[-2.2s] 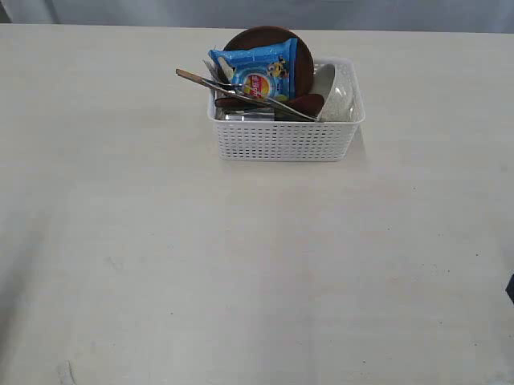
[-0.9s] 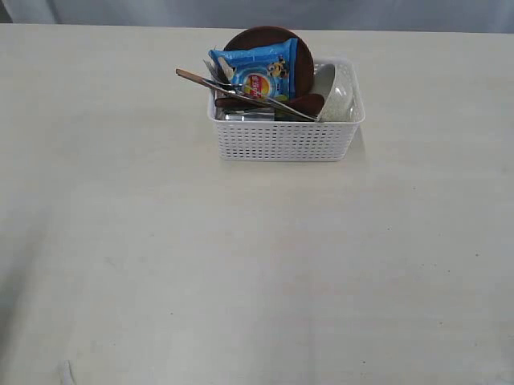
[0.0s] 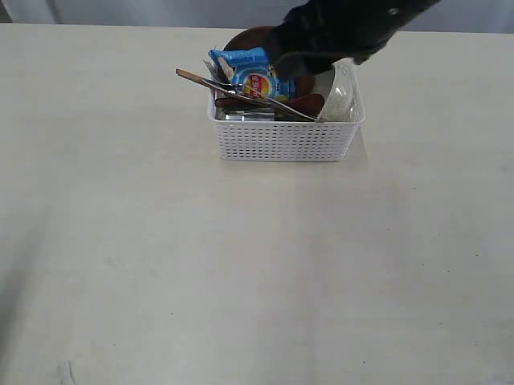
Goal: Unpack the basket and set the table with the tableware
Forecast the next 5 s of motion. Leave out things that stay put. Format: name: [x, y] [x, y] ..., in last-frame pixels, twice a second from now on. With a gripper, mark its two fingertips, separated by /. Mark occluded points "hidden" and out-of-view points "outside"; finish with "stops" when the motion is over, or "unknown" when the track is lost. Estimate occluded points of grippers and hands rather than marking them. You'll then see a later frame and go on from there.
silver fork: [259, 95] [259, 95] [259, 95] [259, 95] [260, 89] [261, 52] [195, 94] [169, 176] [189, 225] [194, 241] [197, 240]
robot's right gripper: [281, 73]/[318, 59] [235, 105]/[264, 88] [242, 105]/[268, 86] [251, 112]/[275, 92] [265, 103]/[266, 102] [257, 56]/[258, 56] [160, 108]/[161, 108] [170, 180]/[171, 180] [191, 229]/[192, 229] [188, 230]/[211, 229] [173, 219]/[203, 212]

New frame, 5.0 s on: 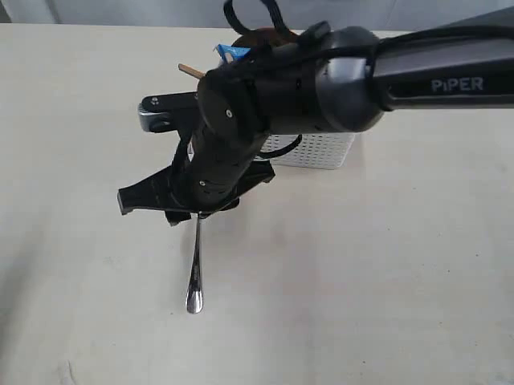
silver fork: [197, 240] [200, 238] [202, 229] [204, 166] [208, 201] [212, 225] [214, 225] [214, 225] [214, 225] [214, 225] [214, 232]
robot's right gripper: [173, 219]/[203, 212] [189, 242]/[216, 234] [198, 227]/[201, 226] [216, 158]/[218, 154] [207, 193]/[207, 189] [212, 229]/[209, 199] [177, 235]/[186, 207] [192, 236]/[212, 208] [206, 217]/[206, 217] [200, 234]/[212, 213] [192, 242]/[203, 222]

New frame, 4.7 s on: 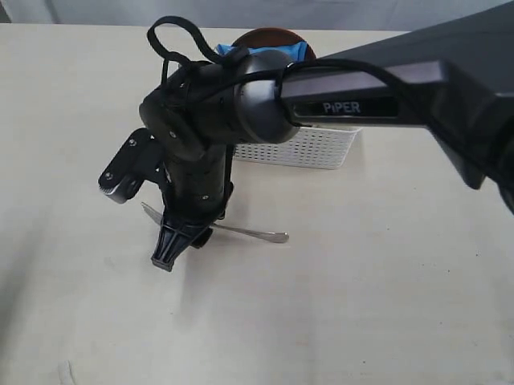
silver fork: [214, 225] [214, 236] [189, 246] [191, 244] [222, 235] [231, 232] [236, 217] [213, 207] [184, 217] [179, 227] [181, 229]
robot's right gripper: [194, 244]/[209, 214] [201, 236]/[202, 234] [178, 226]/[180, 225] [195, 227]/[196, 227] [234, 208]/[251, 199] [232, 229]/[251, 222] [220, 234]/[226, 232] [214, 185]/[214, 183] [187, 218]/[187, 216] [185, 239]/[187, 207] [166, 248]/[182, 216]

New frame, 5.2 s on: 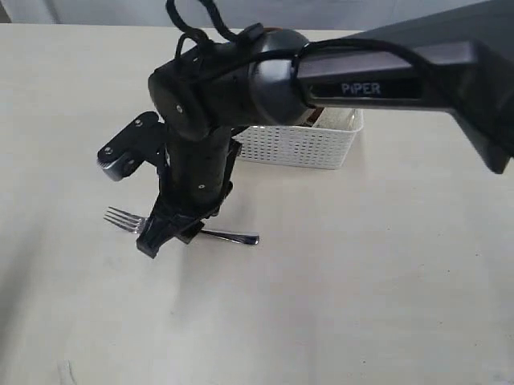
silver fork: [181, 229] [179, 232] [177, 239] [174, 242] stops
robot's right gripper: [178, 244]/[199, 218] [158, 246]/[174, 217] [173, 241]/[174, 238] [170, 232]/[173, 231] [169, 231]/[174, 231] [170, 194]/[205, 189] [233, 81]/[265, 72] [222, 100]/[246, 83] [244, 98]/[244, 98] [228, 107]/[253, 84] [235, 96]/[240, 90]

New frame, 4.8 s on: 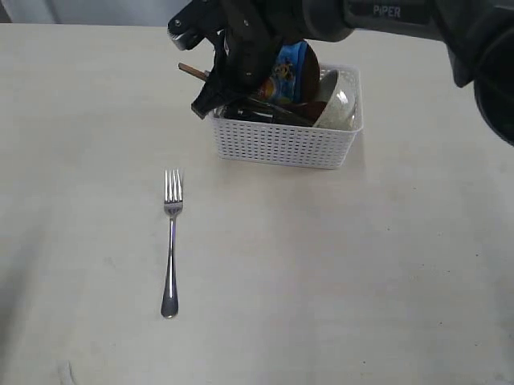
silver table knife: [258, 100] [253, 89] [223, 61] [148, 100] [129, 189] [128, 245] [129, 242] [133, 241] [139, 245] stops
robot's right gripper: [229, 103]/[245, 88] [237, 81]/[238, 80] [210, 31]/[211, 31] [133, 11]/[134, 11] [115, 169]/[117, 169] [122, 196]/[123, 196] [128, 199]/[129, 199] [134, 202]/[135, 202] [139, 208]/[140, 208] [139, 208]/[140, 208] [118, 203]/[146, 206]

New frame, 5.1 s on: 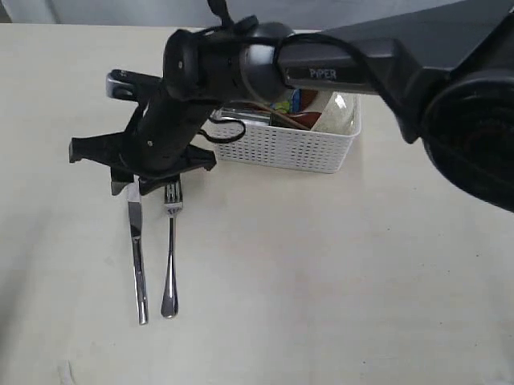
silver fork: [171, 243] [171, 243] [171, 243] [179, 241] [185, 239] [185, 239] [185, 239] [185, 239] [164, 252] [137, 268] [149, 261]
silver table knife: [137, 246] [137, 246] [137, 246] [136, 244] [133, 245] [127, 251] stops
robot's right gripper: [113, 192]/[141, 193] [115, 248]/[146, 234] [125, 264]/[155, 251] [132, 261]/[147, 255] [134, 257]/[144, 256] [117, 260]/[126, 261] [100, 247]/[139, 251] [161, 220]/[199, 213] [168, 239]/[186, 235] [137, 258]/[141, 258] [150, 253]/[154, 254]

